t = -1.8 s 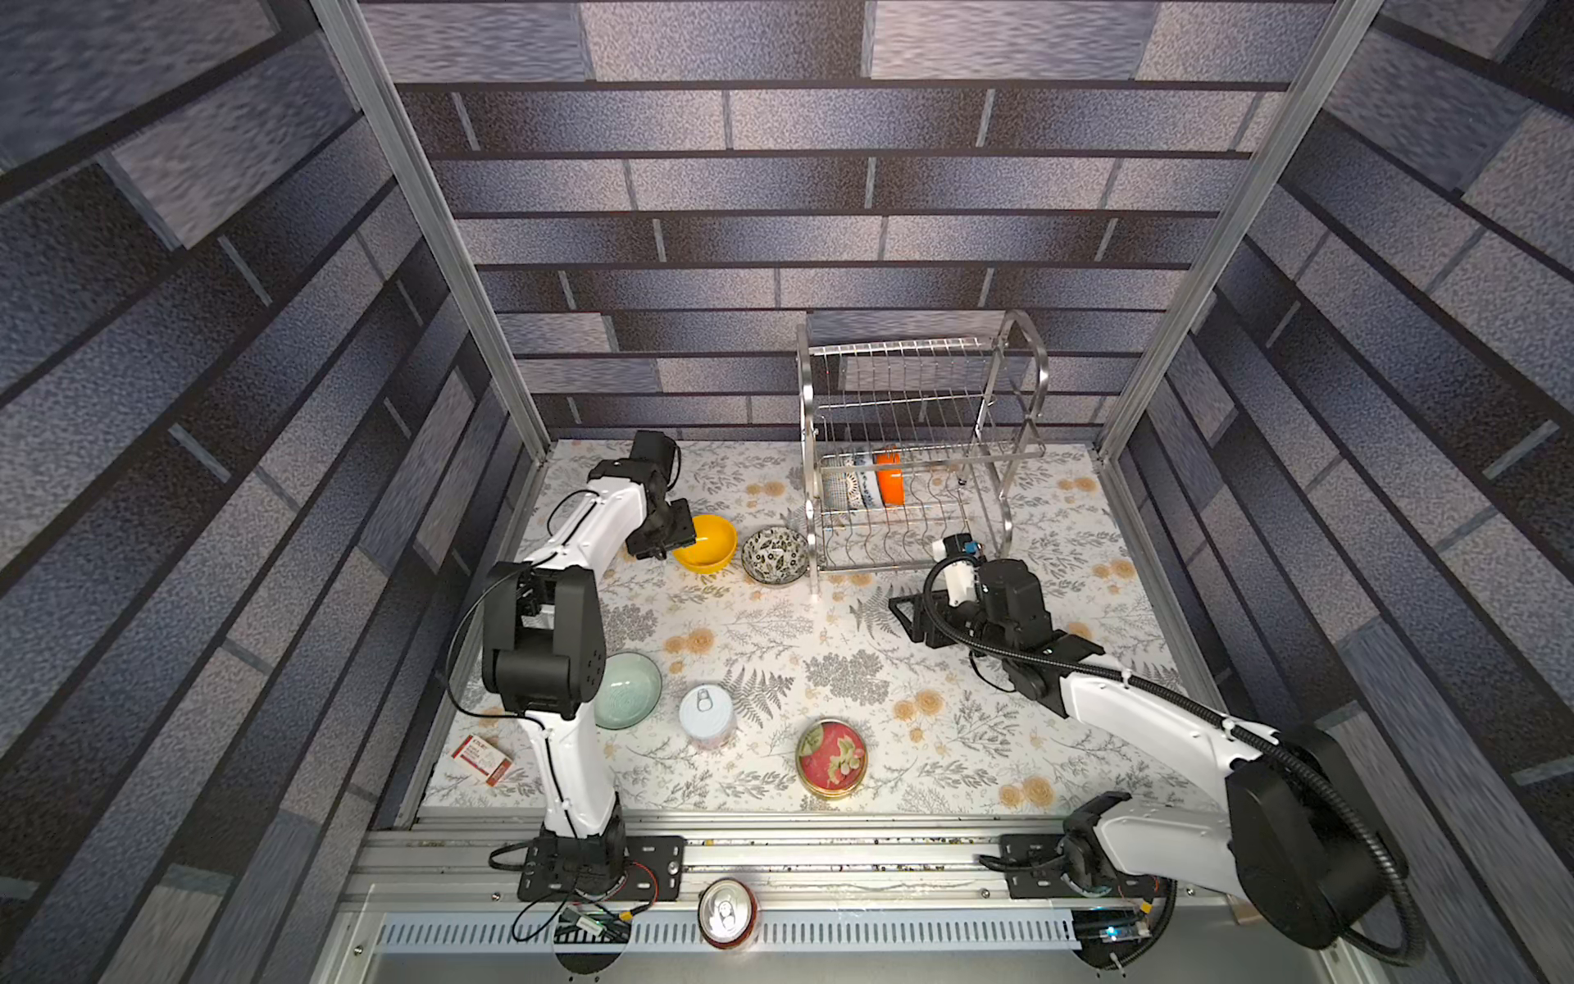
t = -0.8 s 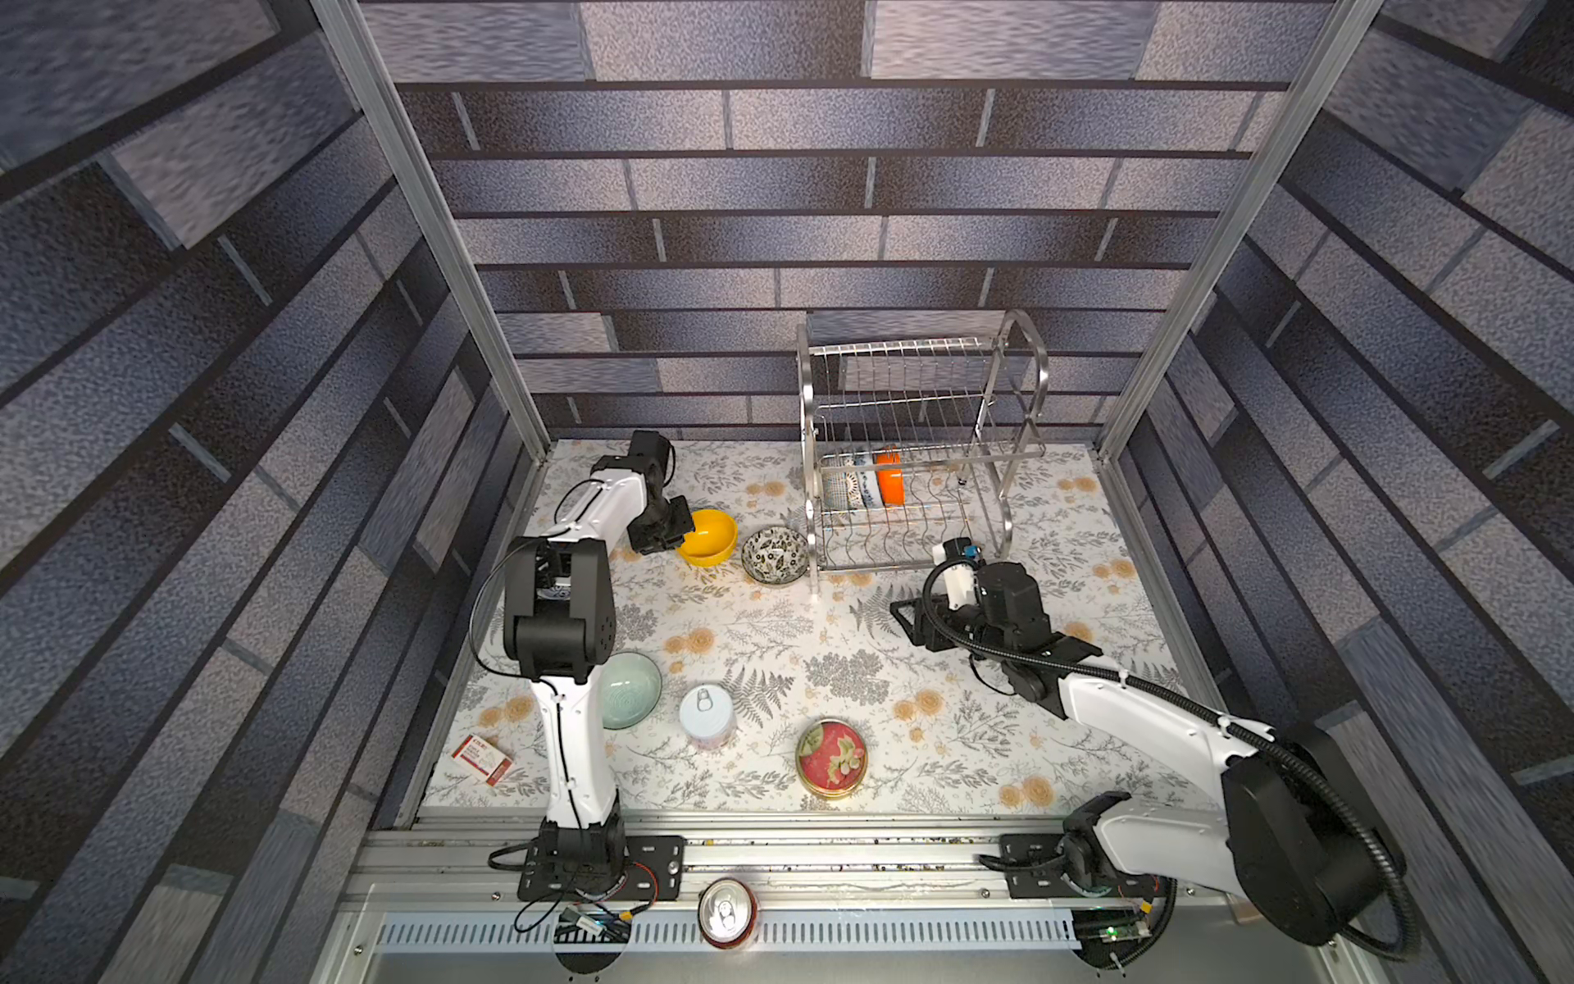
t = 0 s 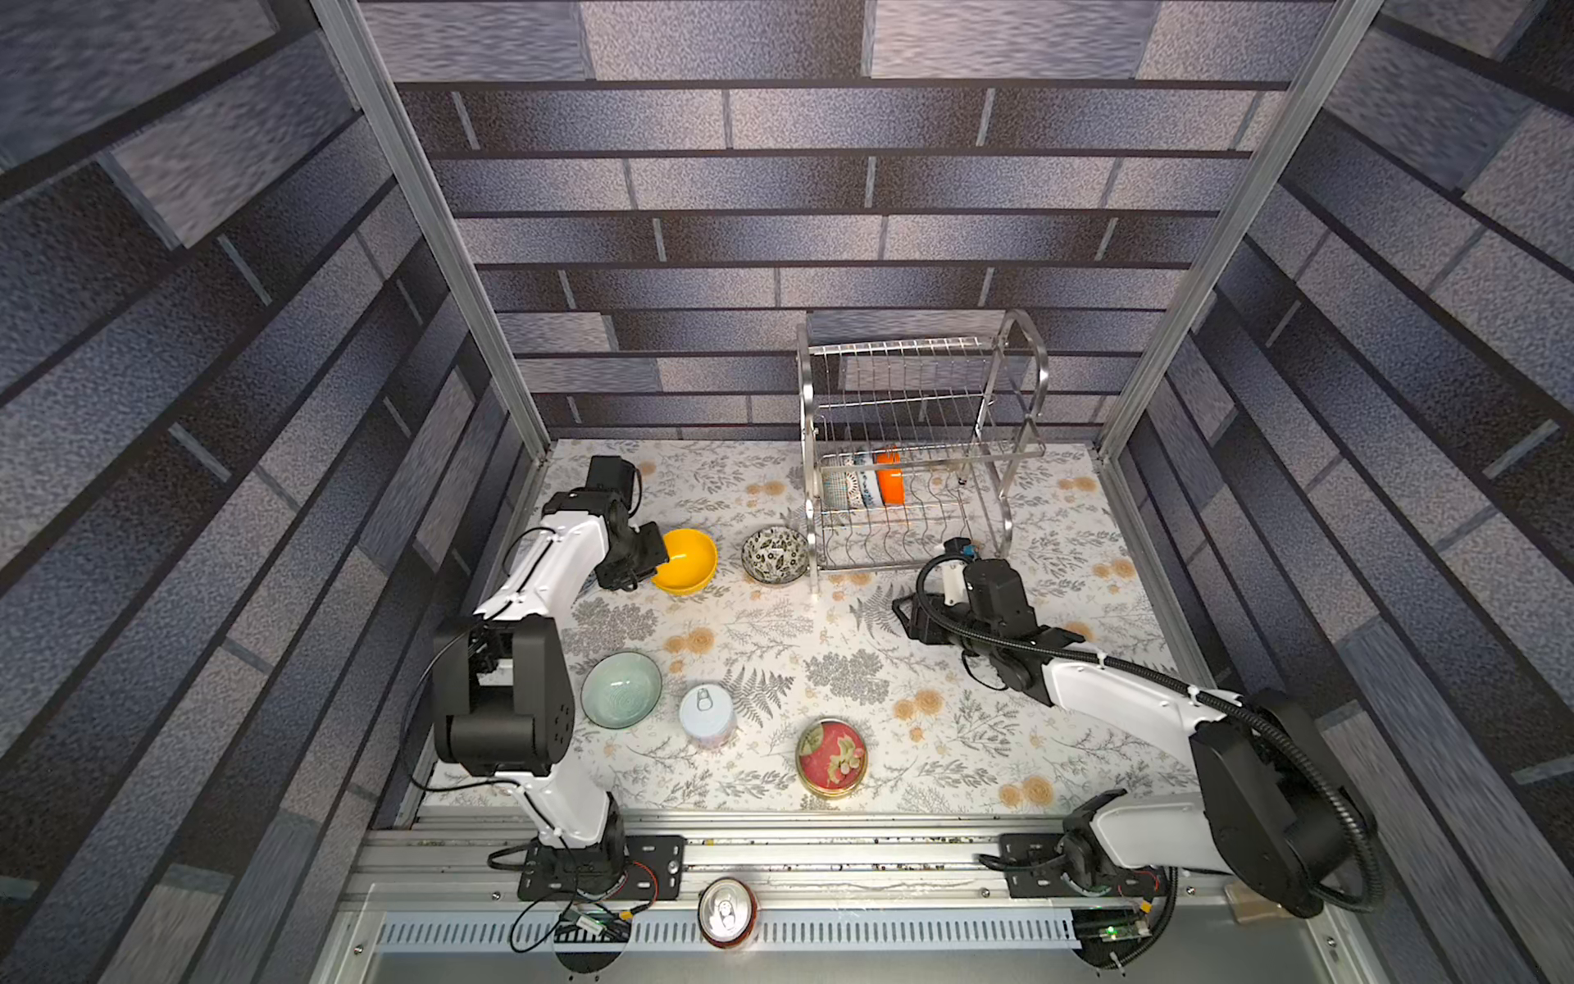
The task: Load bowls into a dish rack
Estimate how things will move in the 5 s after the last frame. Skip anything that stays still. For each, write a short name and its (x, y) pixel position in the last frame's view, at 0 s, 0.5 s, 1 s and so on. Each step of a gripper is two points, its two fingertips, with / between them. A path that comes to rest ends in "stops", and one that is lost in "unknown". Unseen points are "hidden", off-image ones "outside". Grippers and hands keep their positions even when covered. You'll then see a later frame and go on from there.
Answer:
yellow bowl: (684, 561) (767, 615) (821, 633) (860, 644) (872, 645) (873, 645) (873, 645) (873, 645) (873, 645) hidden (873, 647)
robot's left gripper: (651, 573)/(654, 572) (731, 617)/(734, 616) (799, 639)/(802, 639) (826, 638)/(830, 638) (836, 636)/(843, 637) (826, 630)/(849, 634) (764, 614)/(827, 620) (693, 592)/(753, 576) (666, 595)/(724, 572) (639, 597)/(697, 572) (636, 598)/(694, 574)
robot's right gripper: (894, 605)/(924, 605) (917, 597)/(950, 606) (955, 596)/(990, 609) (979, 613)/(1016, 628) (979, 624)/(1018, 634) (964, 614)/(1003, 619) (933, 614)/(969, 613) (880, 631)/(914, 621) (839, 654)/(871, 635) (834, 672)/(859, 652) (840, 675)/(854, 663)

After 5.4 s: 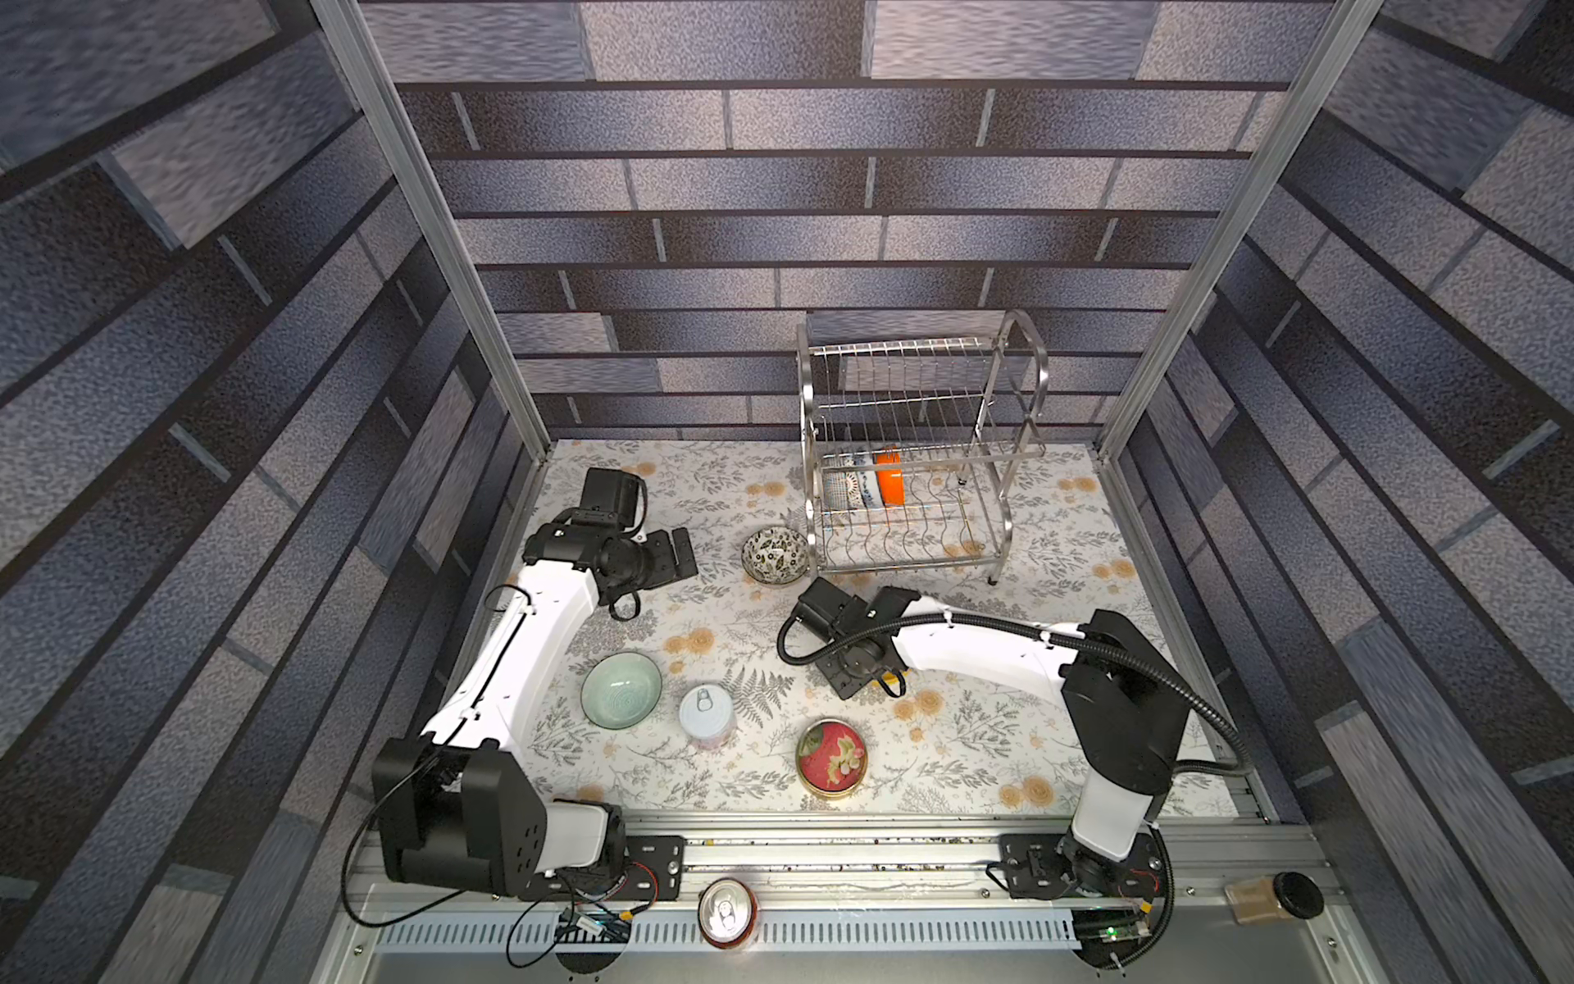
yellow bowl: (873, 647) hidden (908, 573) (890, 552) (872, 532) (855, 520) (841, 522) stops
robot's left gripper: (632, 582)/(692, 561) (637, 564)/(698, 549) (678, 581)/(735, 581) (690, 574)/(746, 579) stops
robot's right gripper: (845, 670)/(849, 666) (846, 641)/(849, 639) (879, 589)/(882, 588) (874, 532)/(876, 533) (866, 513)/(867, 514) (857, 498)/(857, 499) (844, 500)/(844, 502) (838, 501)/(838, 503) stops

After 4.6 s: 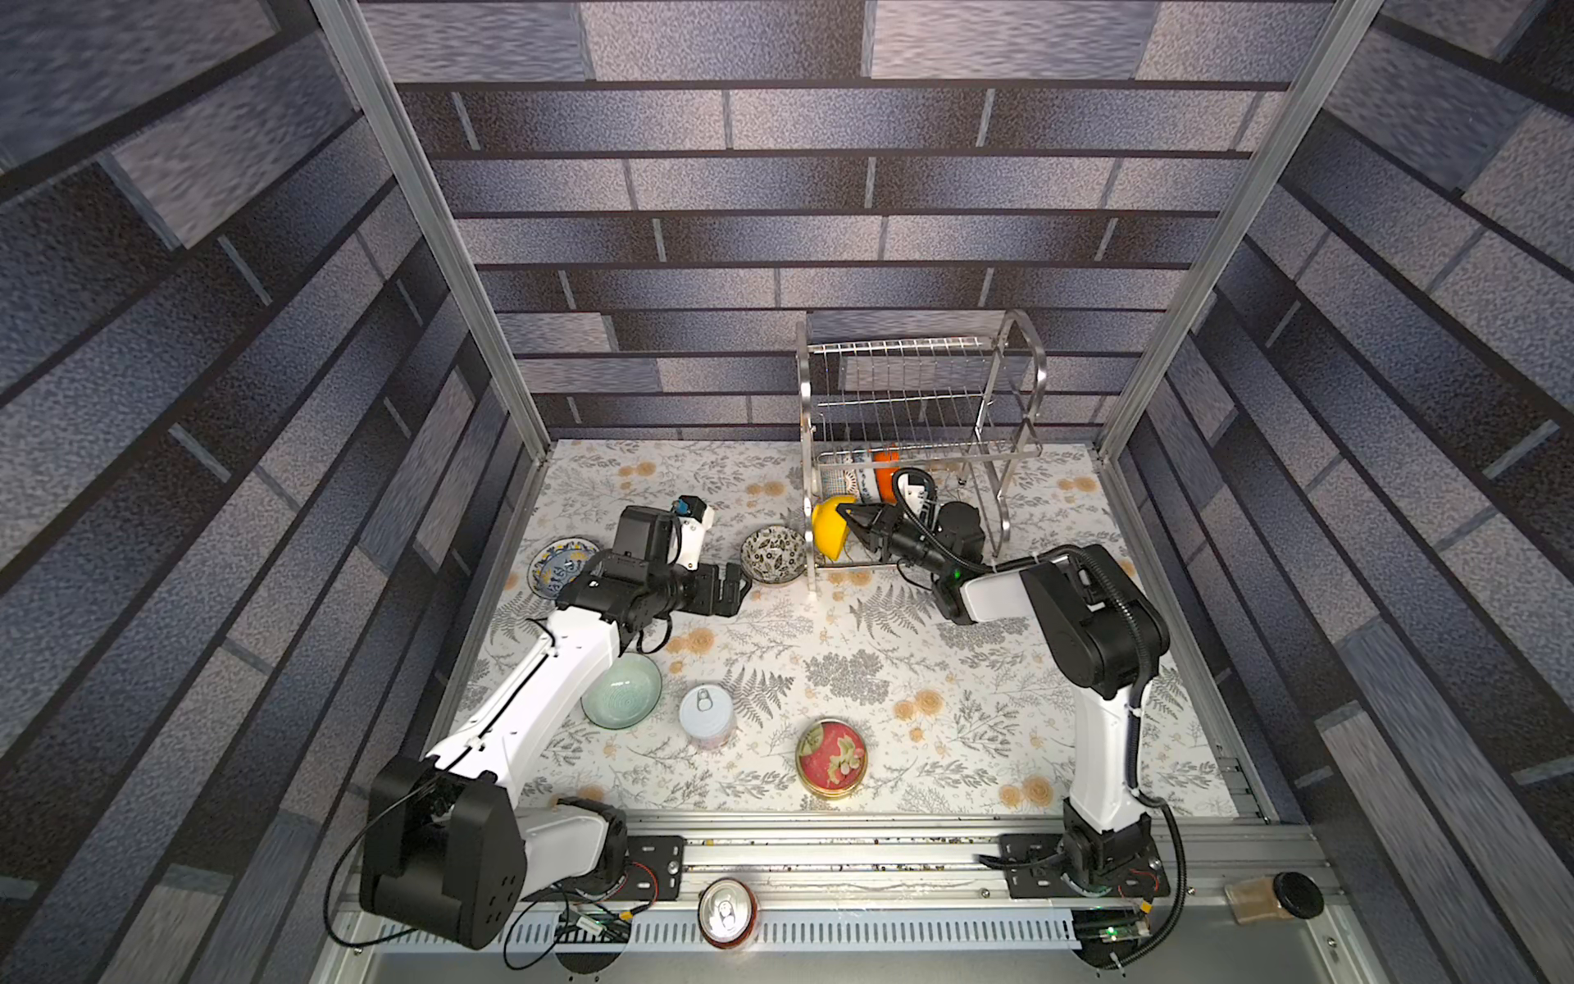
robot's left gripper: (695, 575)/(749, 583) (695, 576)/(750, 583) (697, 576)/(751, 584) (697, 576)/(751, 584) (698, 578)/(752, 587) (697, 581)/(751, 588) (699, 584)/(752, 591) (691, 581)/(745, 588) (660, 579)/(718, 577) (666, 576)/(721, 565) (711, 565)/(753, 560)
robot's right gripper: (837, 508)/(837, 510) (836, 510)/(836, 512) (839, 501)/(839, 502) (833, 506)/(833, 508) (838, 510)/(838, 511) (846, 511)/(845, 512) (844, 513)/(844, 522) (847, 509)/(848, 522) (858, 527)/(863, 538) (886, 564)/(898, 568) (901, 585)/(919, 584)

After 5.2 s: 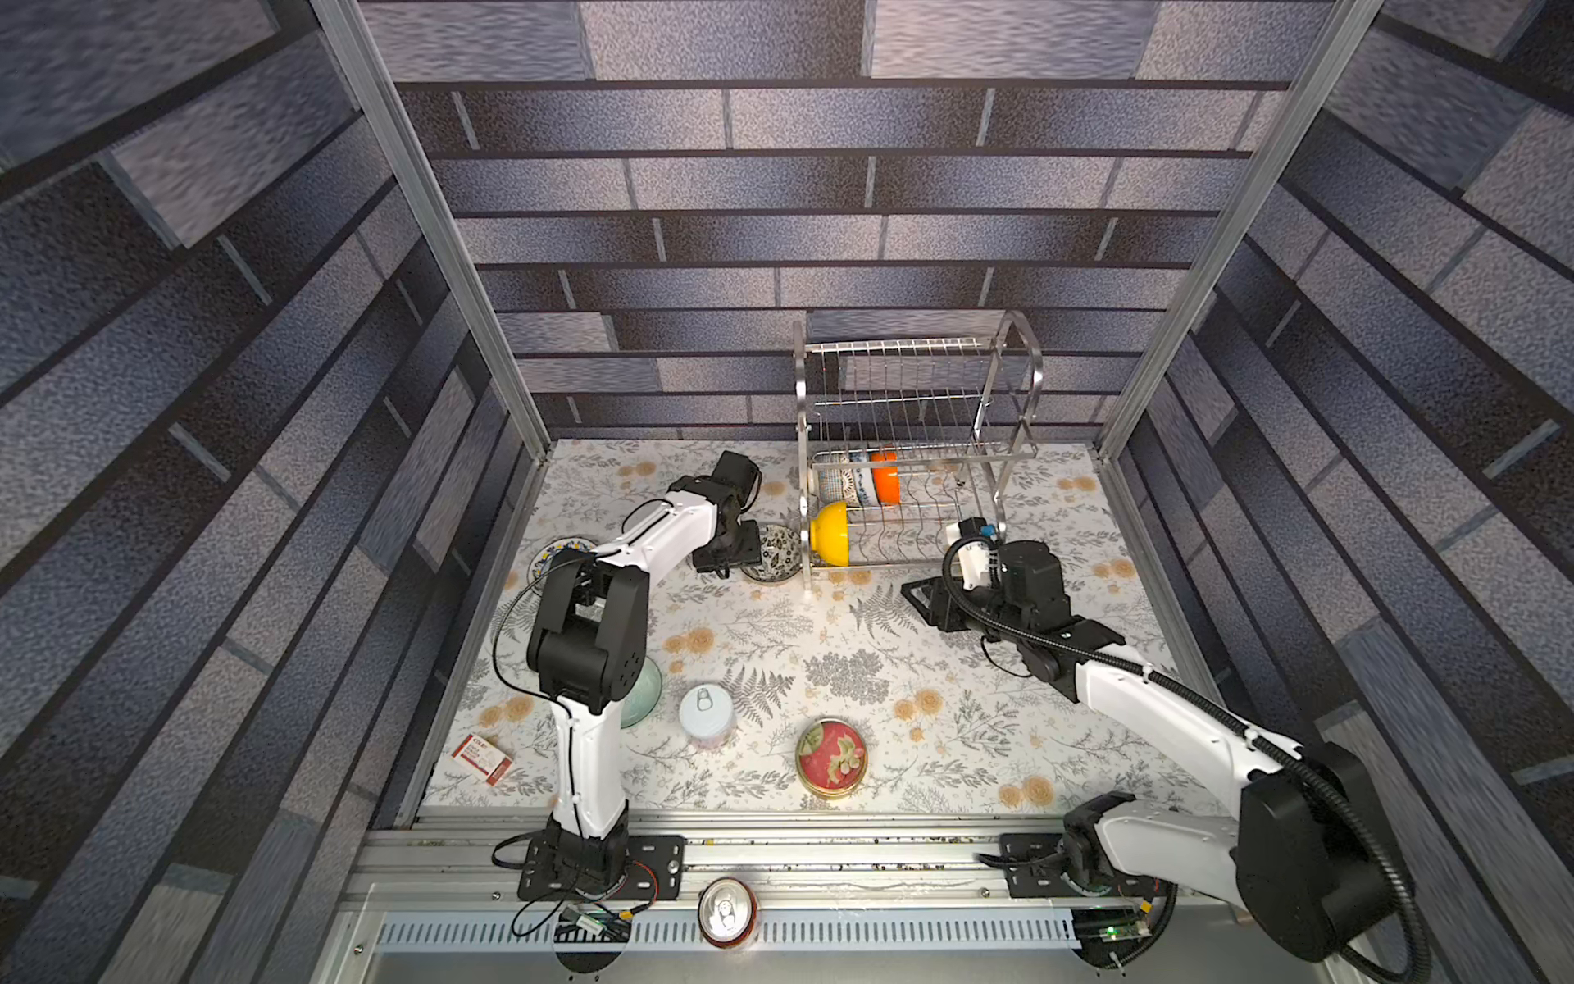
pink bowl with floral interior: (770, 551) (772, 548) (769, 569) (762, 608) (832, 628) (859, 631) (860, 630) (858, 630) hidden hidden hidden
robot's left gripper: (718, 565)/(751, 560) (736, 561)/(741, 560) (718, 568)/(722, 567) (728, 612)/(732, 611) (804, 628)/(808, 628) (826, 622)/(833, 623) (790, 593)/(828, 596) (695, 583)/(751, 567) (661, 578)/(714, 552) stops
robot's right gripper: (903, 589)/(921, 588) (904, 590)/(922, 589) (905, 590)/(924, 590) (918, 587)/(938, 589) (964, 590)/(988, 598) (979, 599)/(1007, 608) (956, 598)/(984, 603) (860, 630)/(886, 618) (830, 663)/(849, 644) (831, 668)/(841, 656) (837, 660)/(839, 658)

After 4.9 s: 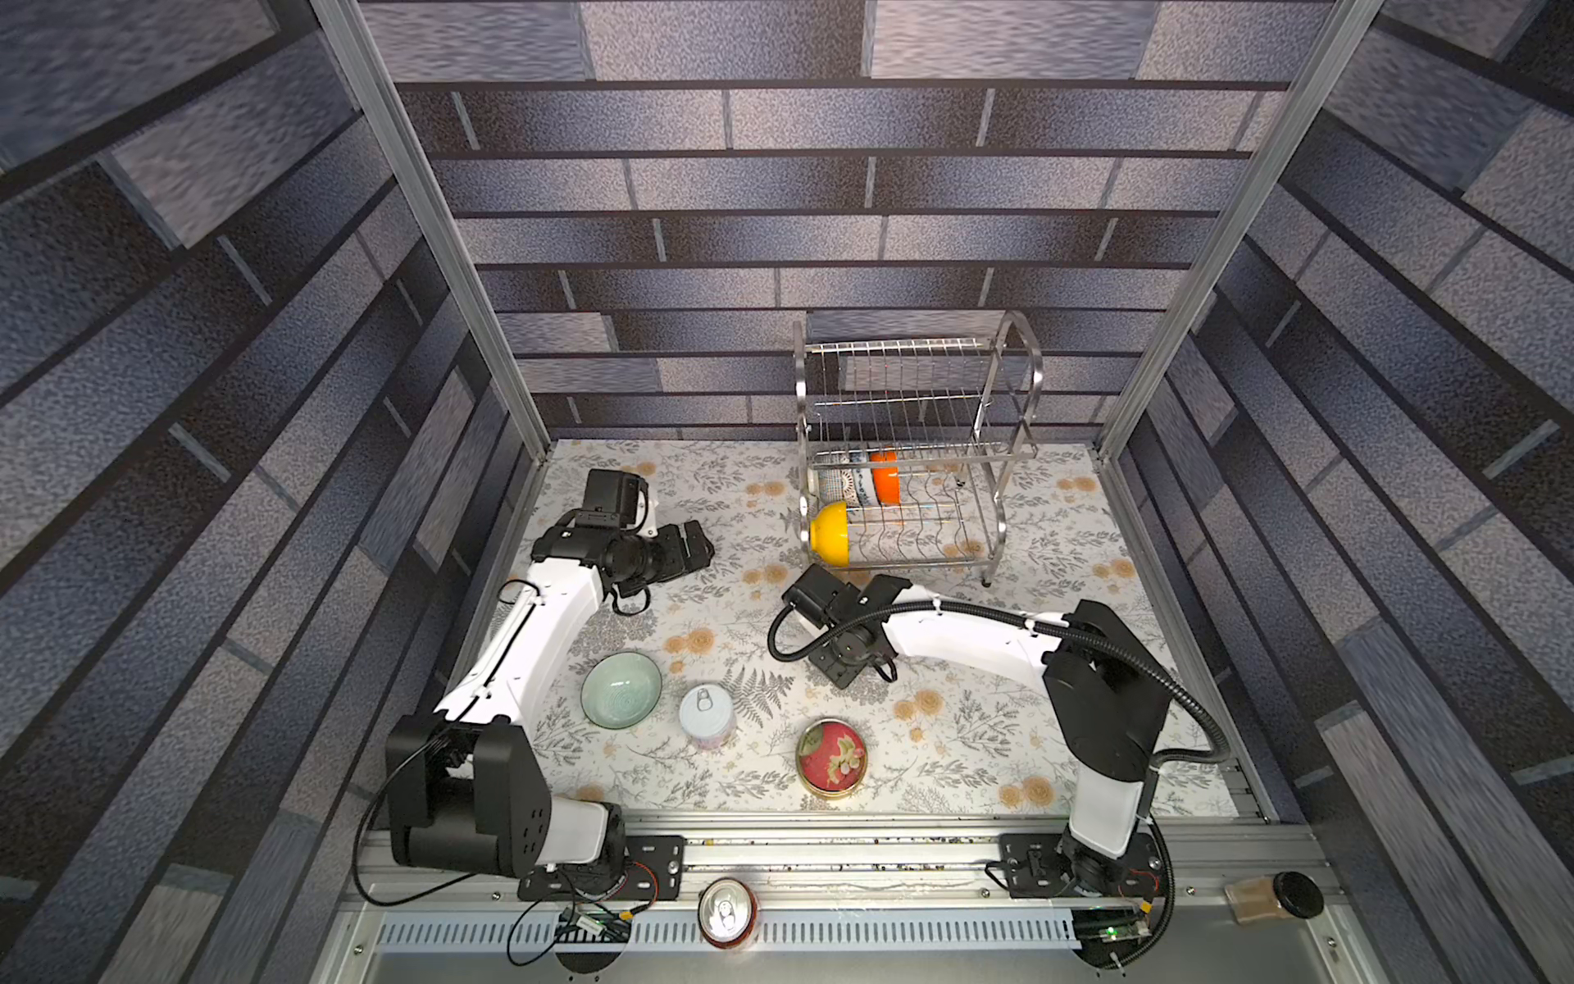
pink bowl with floral interior: hidden hidden hidden (902, 546) (889, 535) (876, 524) (865, 526) stops
robot's left gripper: (659, 573)/(713, 552) (687, 574)/(741, 566) (718, 578)/(768, 590) (737, 577)/(784, 595) stops
robot's right gripper: (837, 660)/(839, 657) (840, 646)/(843, 644) (881, 592)/(884, 592) (896, 534)/(898, 535) (906, 512)/(907, 513) (890, 504)/(891, 505) (878, 507)/(878, 508) (869, 505)/(869, 507) stops

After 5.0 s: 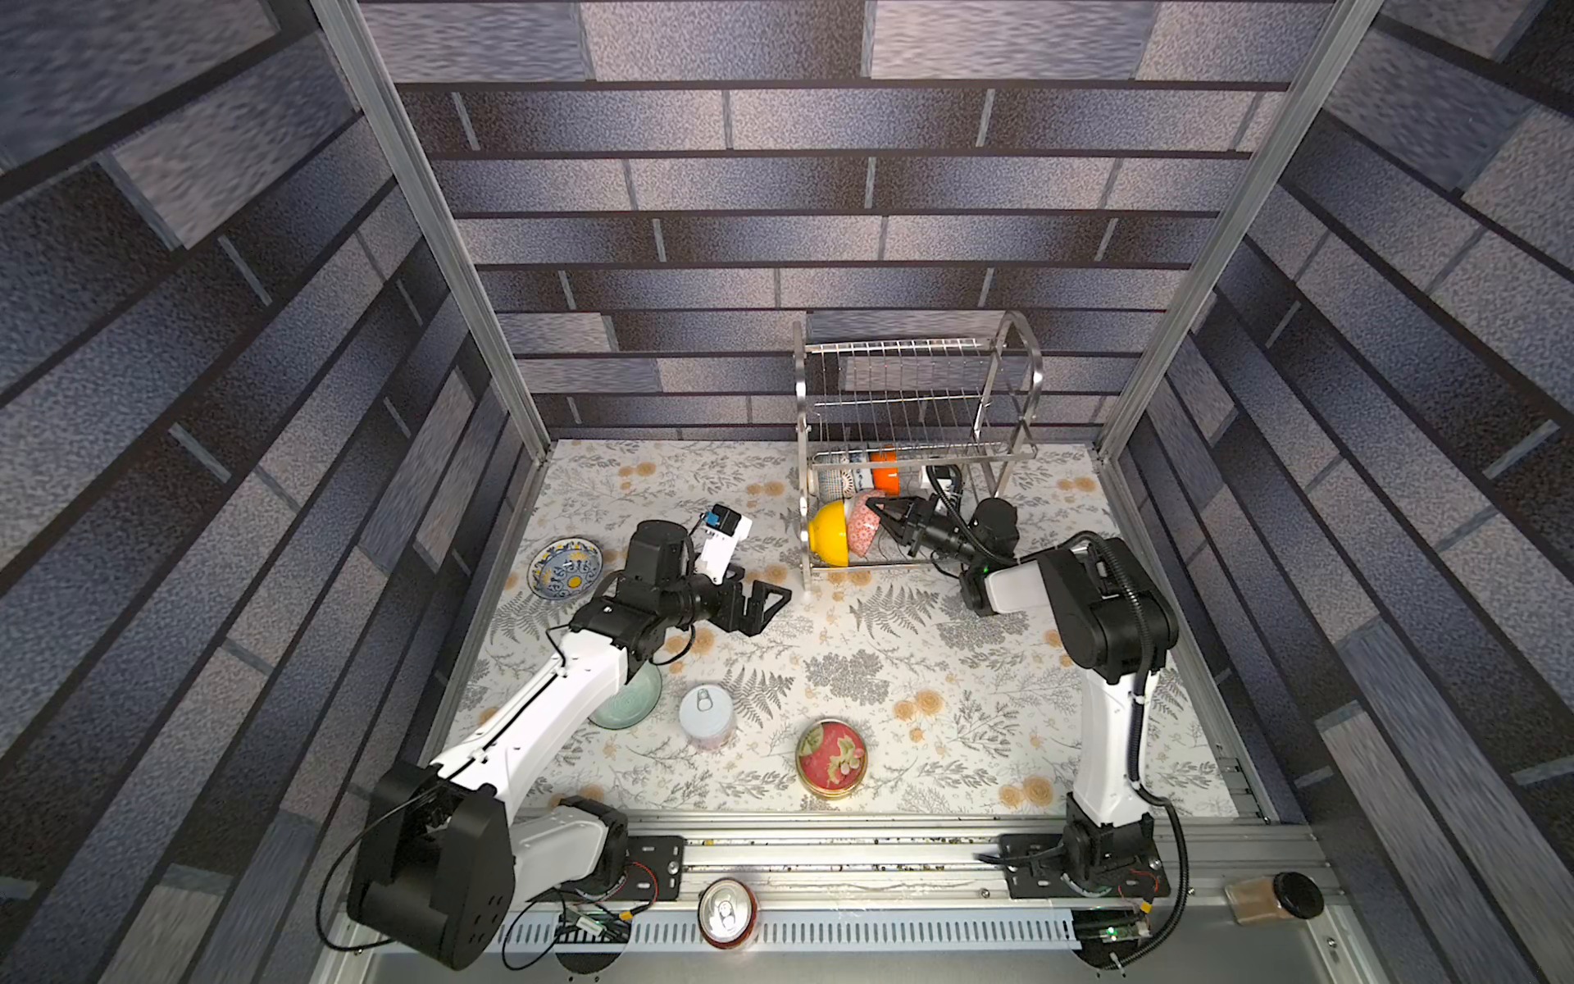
robot's left gripper: (744, 573)/(789, 595) (741, 574)/(786, 594) (741, 574)/(786, 594) (741, 574)/(786, 594) (742, 574)/(786, 594) (742, 576)/(786, 595) (741, 576)/(785, 595) (733, 574)/(779, 591) (704, 574)/(757, 587) (659, 586)/(719, 585) (587, 604)/(642, 577)
robot's right gripper: (866, 502)/(865, 505) (865, 503)/(865, 504) (868, 507)/(867, 508) (868, 507)/(867, 509) (865, 512)/(865, 514) (861, 520)/(861, 521) (859, 519)/(859, 524) (861, 524)/(863, 532) (877, 535)/(885, 541) (897, 568)/(913, 570) (875, 601)/(893, 599)

